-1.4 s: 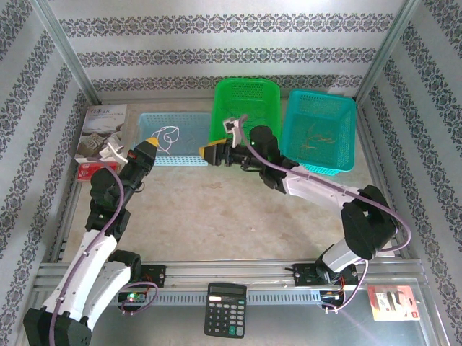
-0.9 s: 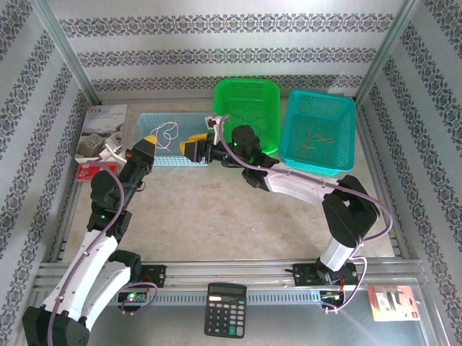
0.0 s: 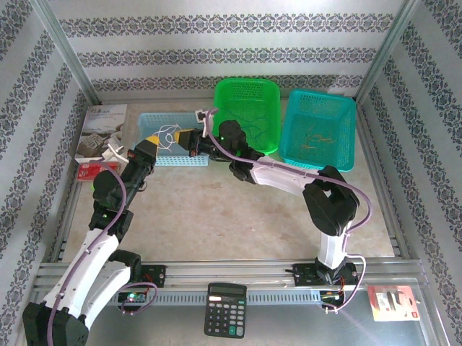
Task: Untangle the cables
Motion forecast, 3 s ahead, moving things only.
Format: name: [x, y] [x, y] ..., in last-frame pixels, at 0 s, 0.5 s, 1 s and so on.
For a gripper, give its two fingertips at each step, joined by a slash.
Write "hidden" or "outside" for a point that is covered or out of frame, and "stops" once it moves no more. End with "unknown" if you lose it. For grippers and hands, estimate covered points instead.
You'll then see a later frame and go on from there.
white cable: [168, 136] [209, 141] [221, 143] [192, 141] [180, 141] stops
robot's left gripper: [157, 138]/[157, 138] [163, 135]/[163, 135] [162, 128]/[162, 128] [157, 132]/[159, 131] [154, 138]/[163, 132] [121, 156]/[149, 150] [133, 169]/[160, 168]
robot's right gripper: [176, 134]/[176, 134] [217, 138]/[217, 138] [225, 141]/[225, 140] [182, 117]/[185, 116] [175, 130]/[190, 128] [232, 142]/[254, 135] [314, 169]/[340, 175]

